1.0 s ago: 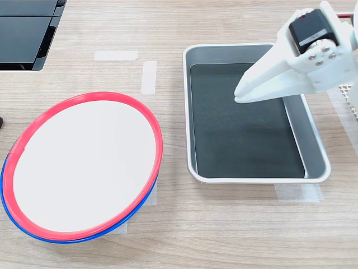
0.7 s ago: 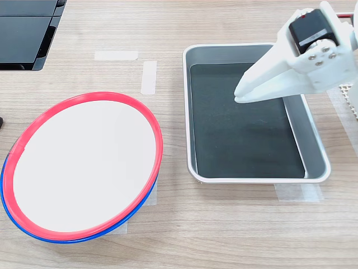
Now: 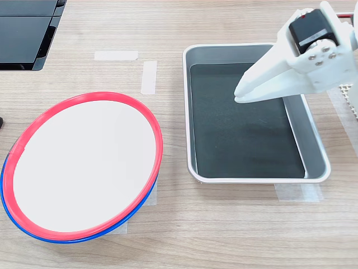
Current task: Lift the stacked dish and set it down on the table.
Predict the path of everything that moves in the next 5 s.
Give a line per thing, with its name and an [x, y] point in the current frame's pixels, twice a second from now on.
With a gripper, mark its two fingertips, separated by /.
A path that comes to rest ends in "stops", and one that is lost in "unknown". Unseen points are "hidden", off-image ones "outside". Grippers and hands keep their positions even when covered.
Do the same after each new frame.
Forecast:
white bowl with red rim: [83, 166] [83, 166] [83, 166] [83, 166] [78, 159] [63, 139] [48, 119] [67, 38] [101, 39] [110, 55] [110, 57]
gripper: [221, 87]/[221, 87] [221, 88]/[221, 88] [204, 84]/[202, 75] [149, 120]/[144, 104] [135, 137]/[131, 125] [123, 141]/[121, 136] [105, 128]/[105, 128] [107, 22]/[107, 21] [138, 39]/[138, 39] [140, 64]/[140, 64] [150, 62]/[149, 55]

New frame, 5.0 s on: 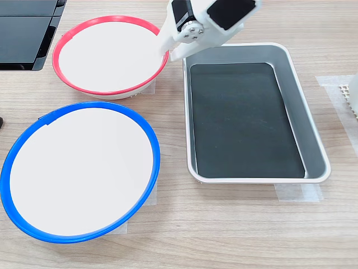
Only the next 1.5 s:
gripper: [150, 62]/[149, 55] [189, 43]/[189, 42] [217, 78]/[217, 78] [220, 79]/[220, 79]

